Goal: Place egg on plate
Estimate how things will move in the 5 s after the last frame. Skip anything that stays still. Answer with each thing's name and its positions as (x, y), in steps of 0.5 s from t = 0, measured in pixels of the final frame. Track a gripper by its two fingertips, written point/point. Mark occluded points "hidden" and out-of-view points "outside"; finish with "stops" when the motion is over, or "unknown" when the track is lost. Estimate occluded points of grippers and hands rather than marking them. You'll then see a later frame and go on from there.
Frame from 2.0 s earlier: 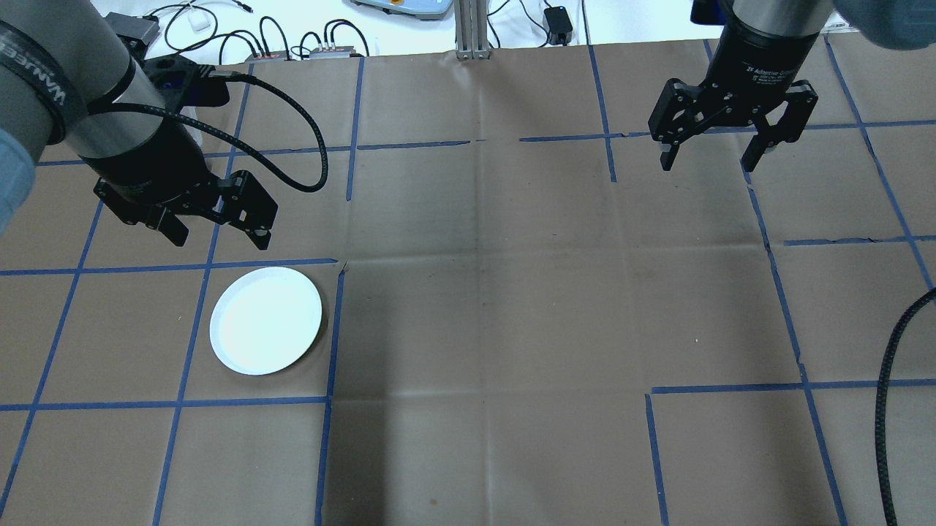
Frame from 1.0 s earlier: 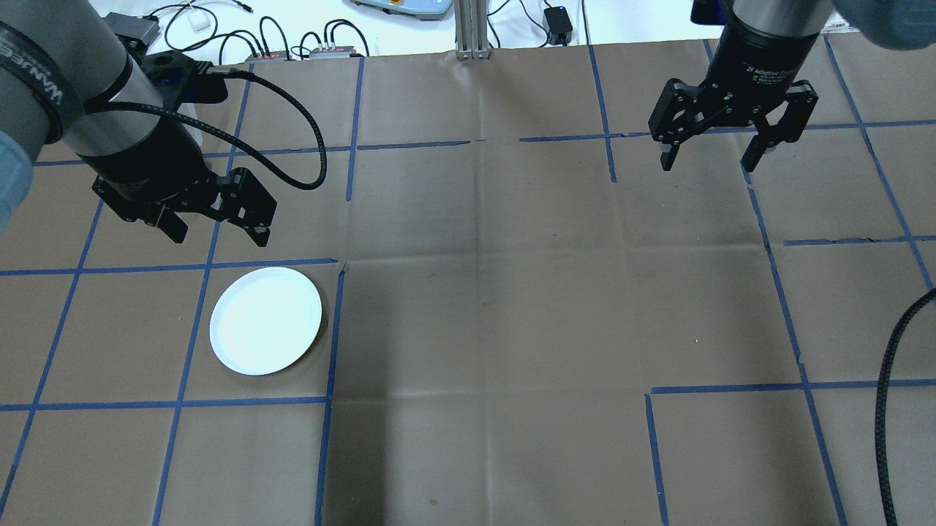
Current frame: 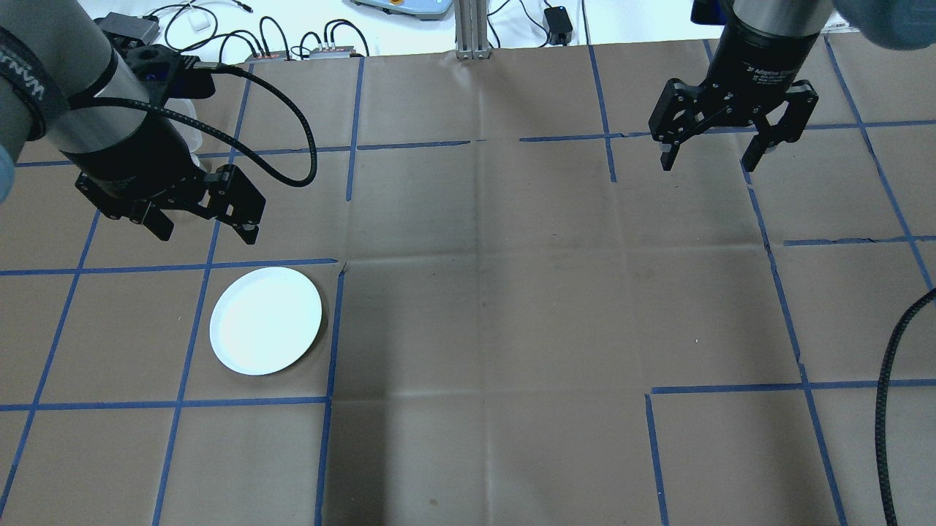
robot's left gripper: (164, 230)/(245, 235) (112, 227)/(192, 228) (84, 218)/(155, 216) (78, 204)/(137, 204) (92, 204)/(145, 202) (109, 185)/(155, 183) (118, 185)/(160, 182) (129, 179)/(167, 177) (135, 183)/(170, 180) (136, 185)/(167, 183) (138, 188)/(165, 186)

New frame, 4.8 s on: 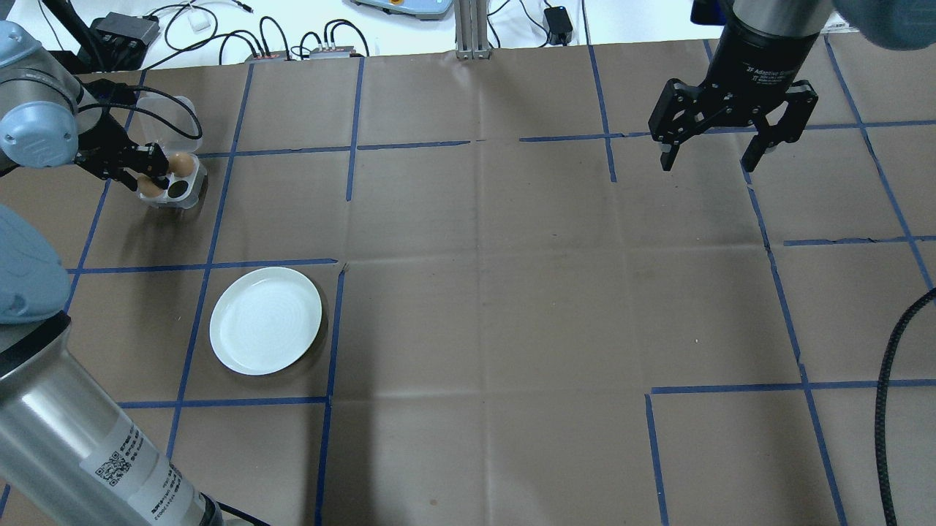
brown egg: (152, 184) (150, 184) (148, 183) (143, 181) (169, 214) (212, 266) (240, 294) (253, 293) (260, 287) (267, 285) (276, 281)
robot's left gripper: (136, 187)/(166, 185) (144, 187)/(159, 186) (150, 184)/(150, 184) (139, 177)/(139, 177) (180, 226)/(180, 226) (220, 286)/(235, 283) (212, 301)/(263, 291) (182, 268)/(235, 260) (141, 200)/(193, 204) (124, 158)/(162, 180) (132, 138)/(153, 170)

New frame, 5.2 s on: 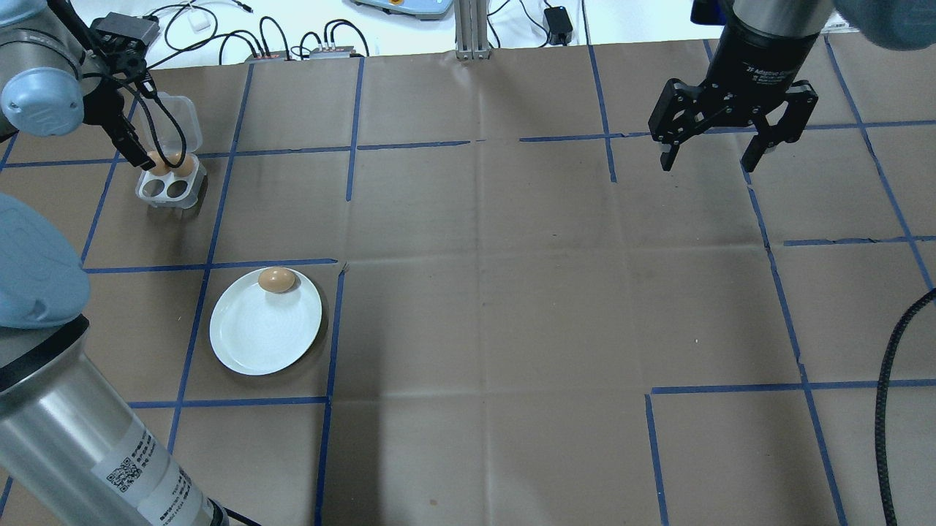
robot's left gripper: (130, 132)/(150, 165) (138, 126)/(159, 160) (138, 142)/(158, 173) (136, 148)/(155, 176) (136, 160)/(150, 189) (140, 148)/(151, 180) (148, 141)/(157, 174) (149, 144)/(157, 176) (148, 144)/(156, 175) (152, 143)/(159, 172) (156, 145)/(163, 173)

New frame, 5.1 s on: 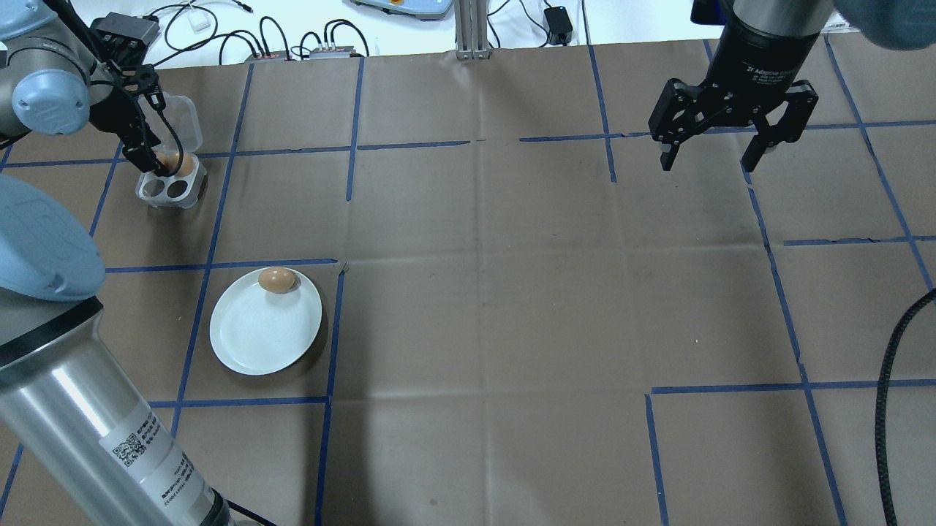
brown egg: (161, 164) (161, 164) (161, 164) (161, 163) (161, 162) (157, 160) (152, 168) (181, 225) (235, 291) (239, 305) (235, 313)
robot's left gripper: (156, 145)/(163, 173) (153, 146)/(161, 174) (153, 150)/(159, 171) (155, 151)/(160, 171) (159, 162)/(160, 165) (153, 157)/(153, 157) (142, 163)/(142, 163) (177, 224)/(178, 224) (225, 280)/(248, 297) (226, 287)/(259, 311) (203, 250)/(237, 276)

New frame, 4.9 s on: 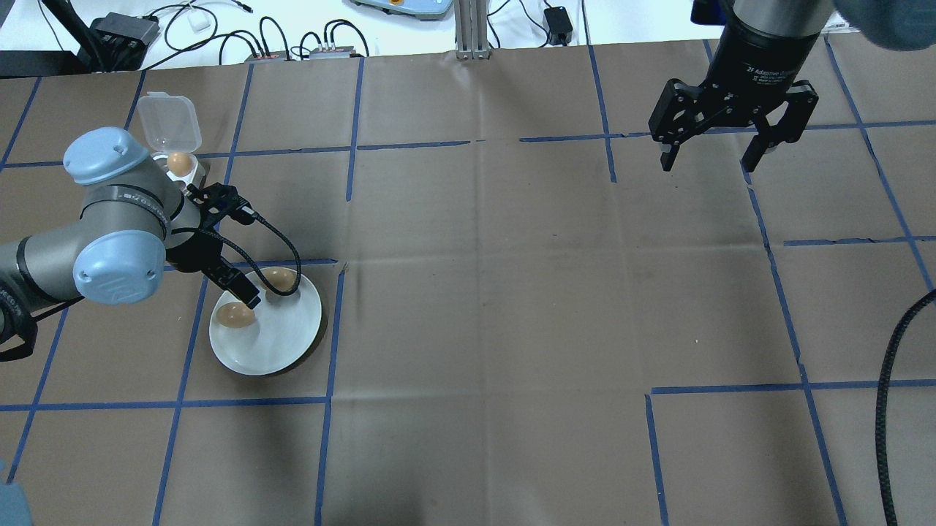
robot's left gripper: (209, 260)/(243, 286) (164, 189)/(199, 213) (143, 163)/(185, 174) (146, 160)/(190, 161) (159, 164)/(195, 165) (162, 164)/(197, 165) (164, 165)/(197, 165) (166, 165)/(198, 165) (176, 166)/(194, 166) (182, 163)/(183, 163) (171, 159)/(171, 159)

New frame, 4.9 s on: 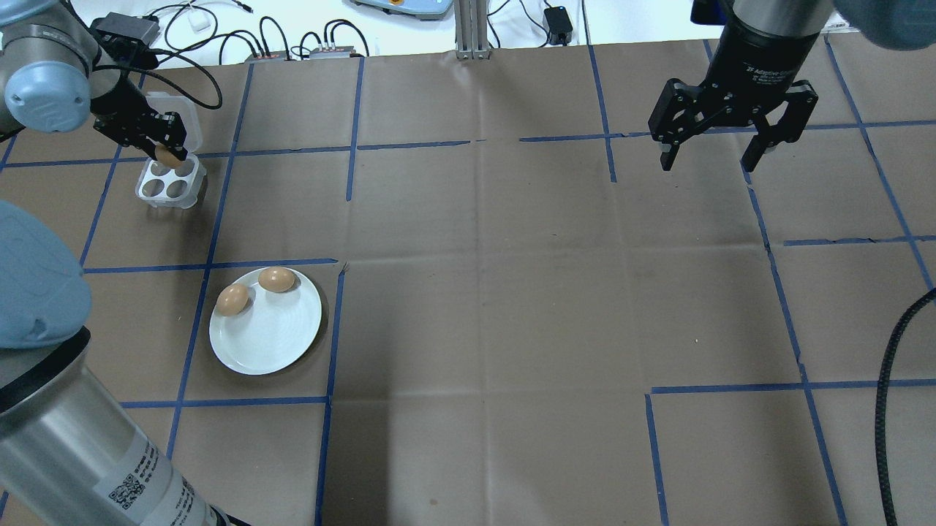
brown egg: (170, 156) (184, 203) (231, 284) (266, 303) (281, 302) stops
robot's left gripper: (172, 158)/(172, 158) (183, 199)/(183, 199) (224, 288)/(241, 284) (216, 310)/(267, 298) (211, 296)/(263, 285) (193, 236)/(249, 232) (193, 201)/(253, 203) (203, 198)/(267, 201) (204, 200)/(268, 203) (193, 202)/(258, 207) (187, 205)/(253, 210)

